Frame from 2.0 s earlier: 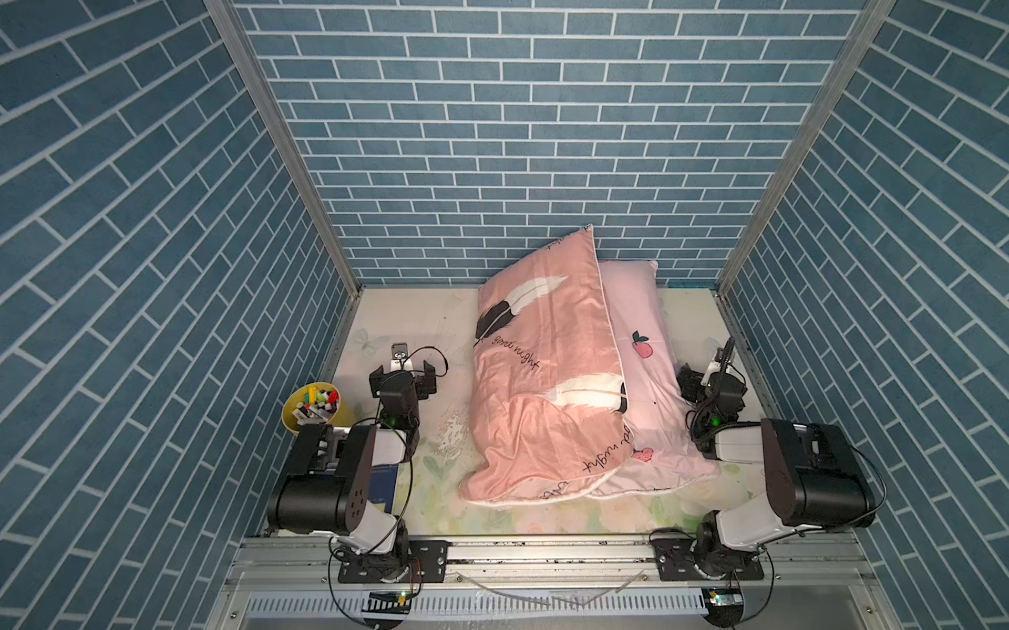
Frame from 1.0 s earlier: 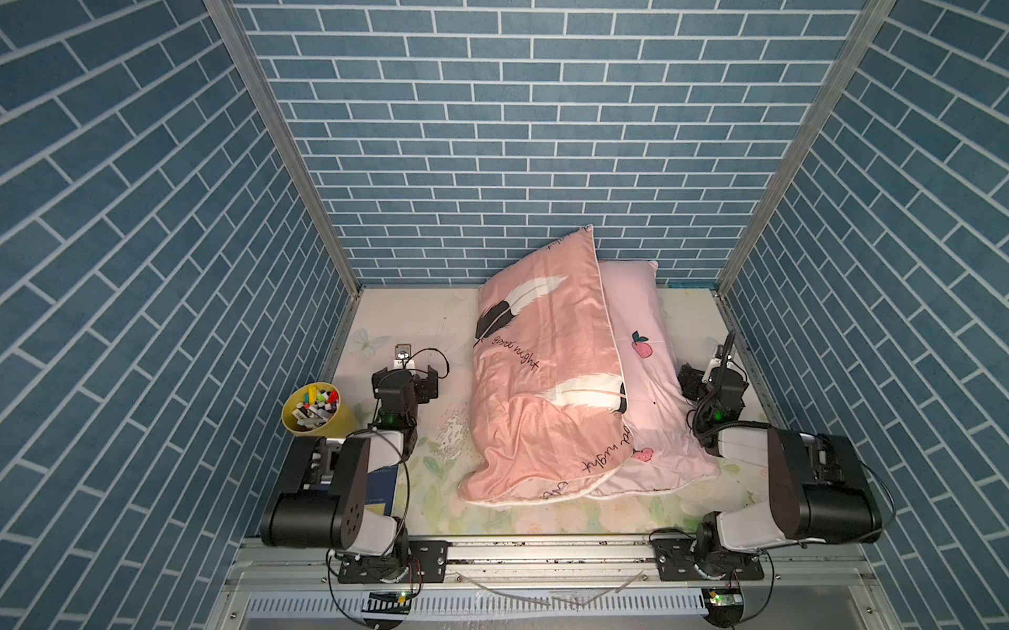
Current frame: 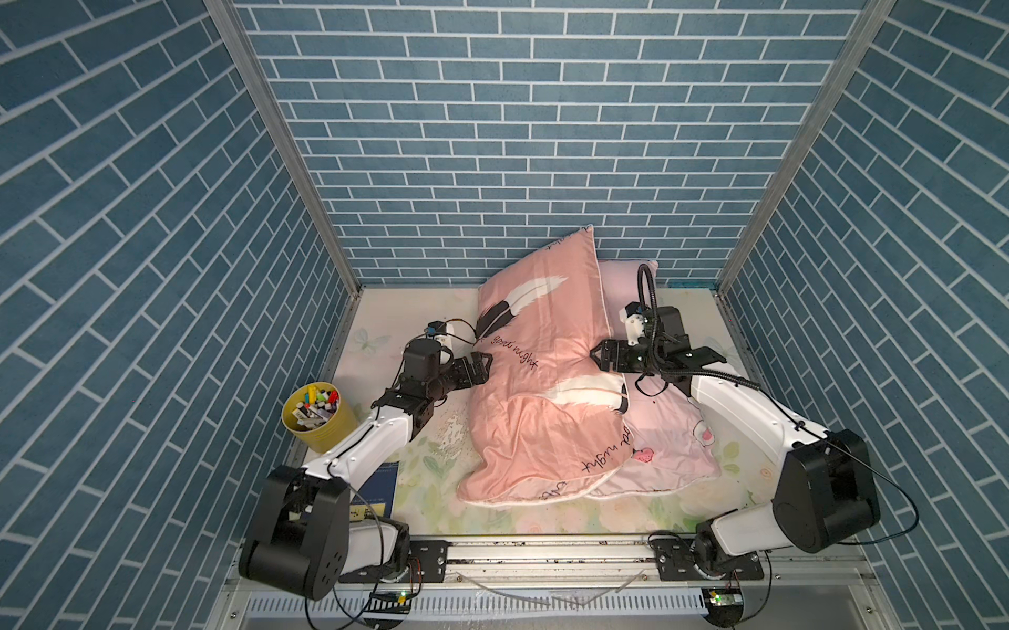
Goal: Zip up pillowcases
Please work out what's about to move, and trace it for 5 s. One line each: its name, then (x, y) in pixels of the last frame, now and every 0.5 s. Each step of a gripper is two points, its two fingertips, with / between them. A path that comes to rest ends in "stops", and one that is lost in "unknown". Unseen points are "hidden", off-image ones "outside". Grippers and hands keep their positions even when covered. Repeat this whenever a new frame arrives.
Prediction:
salmon feather-print pillow: (545, 375) (545, 375) (544, 370) (482, 386) (468, 384) stops
robot's left gripper: (461, 363)/(492, 357) (485, 372)/(509, 365) (500, 346)/(500, 346) (430, 334)/(430, 334) (410, 367)/(416, 363) (434, 346)/(467, 337) (470, 373)/(498, 365) (474, 366)/(501, 356) (474, 362)/(500, 353) (475, 361)/(500, 352) (463, 354)/(495, 347)
robot's right gripper: (591, 353)/(620, 355) (586, 357)/(608, 360) (590, 355)/(591, 355) (525, 346)/(526, 346) (506, 358)/(511, 358) (526, 379)/(543, 377) (527, 407)/(544, 401) (538, 449)/(553, 444) (554, 467)/(563, 467) (565, 476)/(566, 476) (566, 476)/(566, 476)

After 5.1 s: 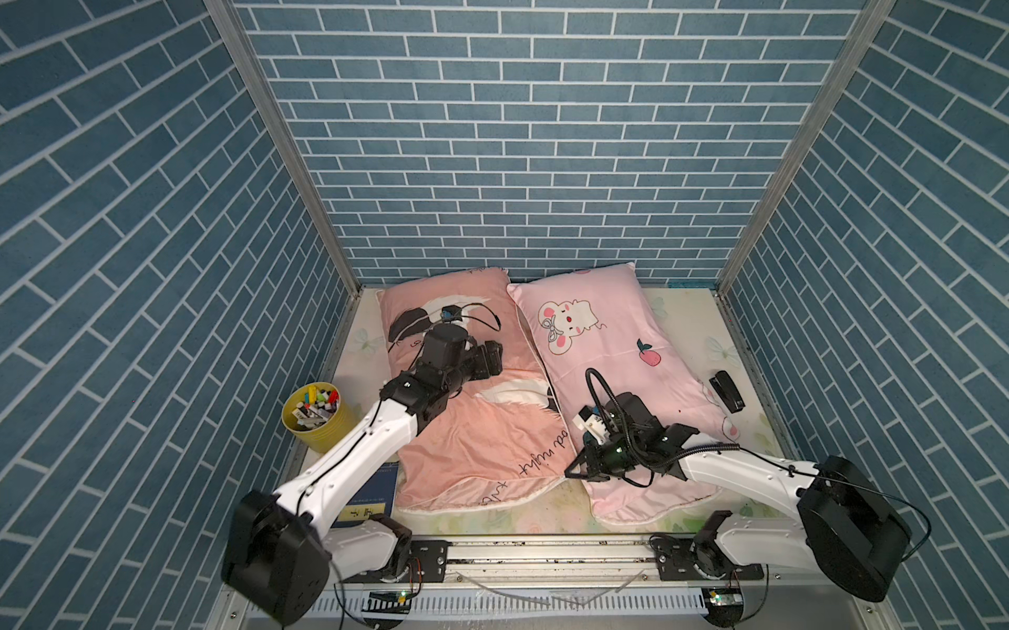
robot's left gripper: (470, 353)/(502, 348) (534, 443)/(551, 439) (552, 448)/(563, 441) (553, 446)/(561, 438) (551, 447)/(559, 438) (548, 450)/(555, 443) (545, 454)/(552, 448) stops
robot's right gripper: (566, 474)/(567, 474) (564, 457)/(564, 457) (558, 442)/(558, 442) (551, 442)/(551, 442) (546, 444)/(546, 444) (551, 449)/(552, 449) stops

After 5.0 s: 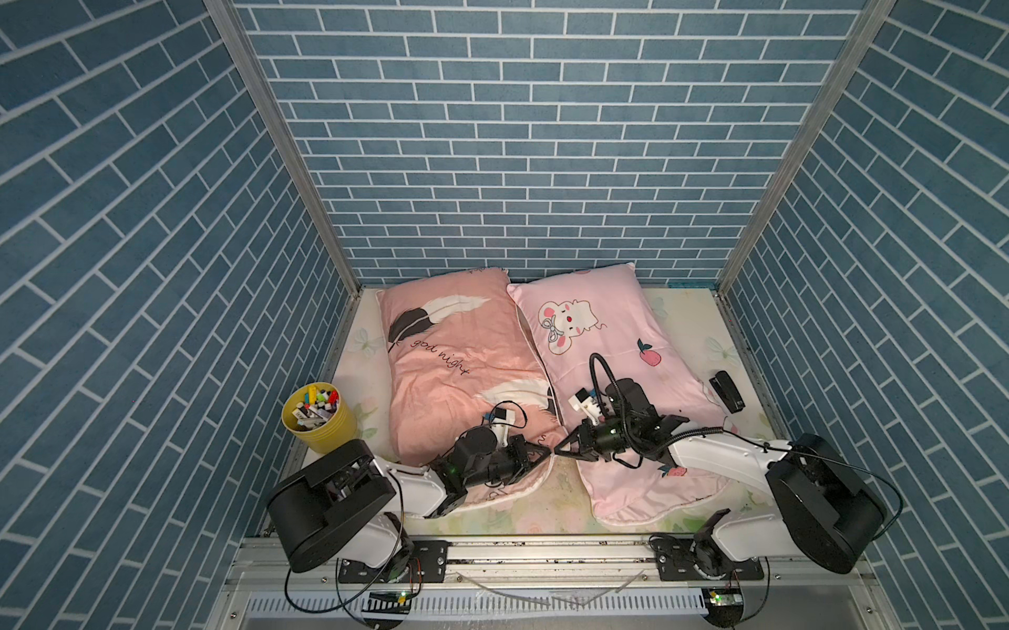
robot's left gripper: (550, 453)/(550, 453) (543, 454)/(543, 454) (522, 464)/(522, 464) (501, 471)/(501, 471) (480, 478)/(480, 478) (461, 488)/(461, 488) (448, 498)/(448, 498) (441, 499)/(441, 499) (429, 443)/(470, 437) (530, 390)/(563, 395) (510, 416)/(540, 422)
robot's right gripper: (556, 451)/(556, 451) (560, 444)/(561, 444) (562, 430)/(563, 430) (566, 419)/(567, 419) (570, 405)/(570, 405) (569, 397)/(569, 397) (568, 380)/(569, 380) (566, 379)/(566, 379) (553, 381)/(578, 377) (603, 377)/(638, 376) (660, 388)/(693, 394)

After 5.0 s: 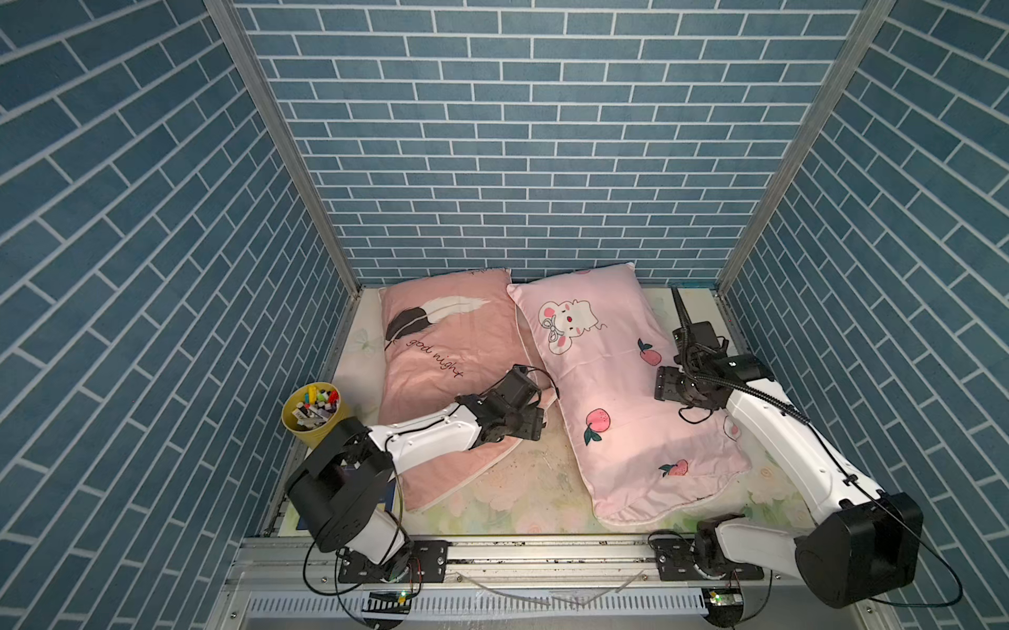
light pink peach-print pillow: (627, 394) (624, 394) (606, 392) (602, 392) (598, 381) (591, 365) stops
robot's left gripper: (510, 416)/(540, 422) (468, 416)/(501, 418) (519, 391)/(550, 395) (599, 411)/(629, 422) (587, 394)/(611, 398) (580, 376)/(602, 377) (577, 372)/(597, 371) (574, 367)/(593, 365) (575, 367)/(593, 365) (563, 367)/(590, 364) (558, 369)/(584, 365)
robot's right gripper: (660, 388)/(693, 394) (628, 402)/(652, 406) (582, 380)/(605, 384) (659, 397)/(688, 408) (630, 396)/(650, 406) (656, 398)/(679, 415) (643, 408)/(658, 426) (643, 434)/(656, 454) (654, 444)/(660, 451) (658, 447)/(659, 448) (649, 434)/(649, 435)

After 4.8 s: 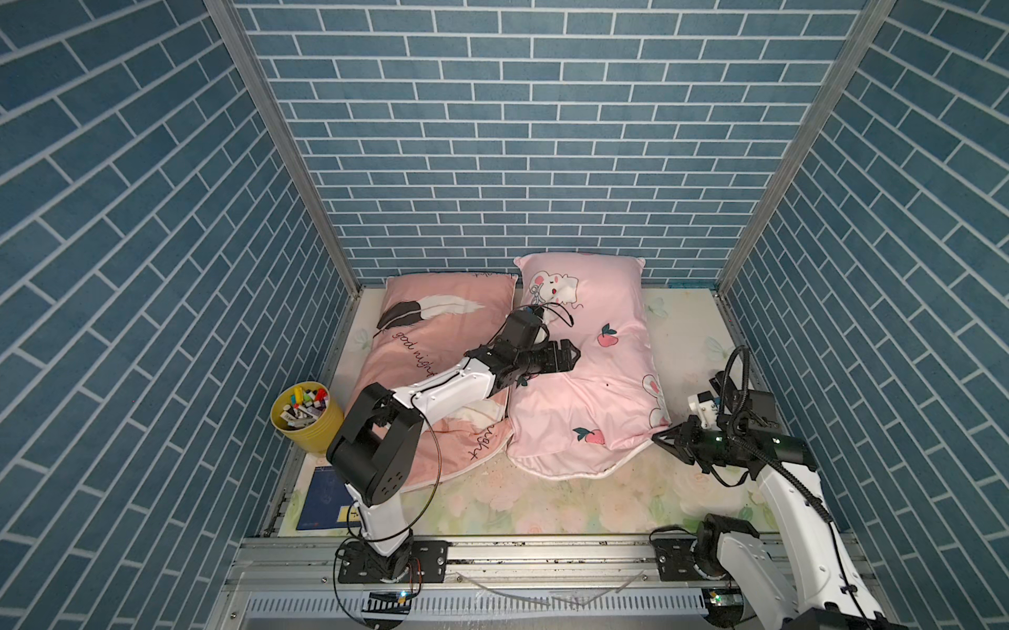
robot's left gripper: (550, 357)/(580, 354) (602, 404)/(618, 400) (620, 415)/(630, 411) (624, 414)/(632, 410) (624, 414)/(632, 410) (624, 413)/(628, 411) (626, 413)/(627, 412) (627, 413)/(627, 413) (623, 420)/(623, 420) (608, 431)/(608, 431) (592, 444)/(592, 444)
robot's right gripper: (653, 438)/(653, 438) (642, 424)/(643, 424) (635, 417)/(635, 417) (632, 414)/(632, 414) (630, 412)/(630, 412) (629, 413)/(630, 413) (629, 413)/(630, 414) (630, 414)/(631, 414) (634, 419)/(634, 419) (639, 420)/(639, 420) (649, 417)/(649, 418)

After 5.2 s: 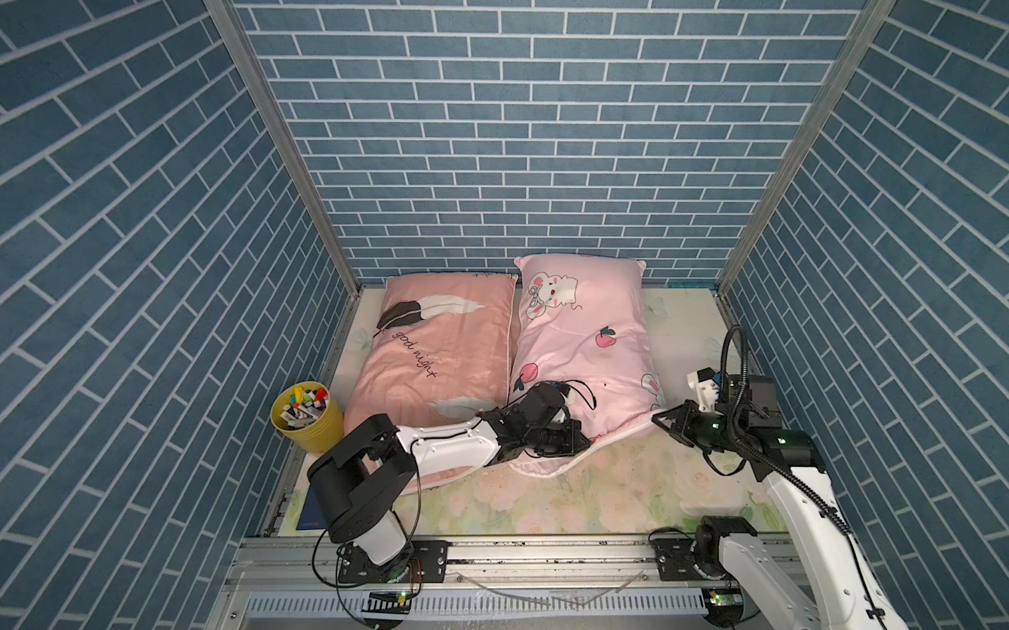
robot's left gripper: (589, 446)/(589, 446) (577, 455)/(577, 455) (561, 461)/(561, 461) (544, 465)/(544, 465) (529, 467)/(529, 467) (523, 464)/(523, 464) (522, 464)/(522, 464) (501, 463)/(521, 465) (447, 394)/(490, 399) (380, 393)/(422, 390) (384, 377)/(423, 373)
robot's right gripper: (654, 418)/(654, 418) (664, 418)/(664, 418) (668, 418)/(669, 419) (674, 417)/(675, 418) (679, 420)/(679, 421) (679, 422)/(679, 423) (679, 425)/(680, 425) (666, 401)/(696, 418) (689, 366)/(730, 382) (683, 380)/(723, 392) (687, 370)/(727, 382)

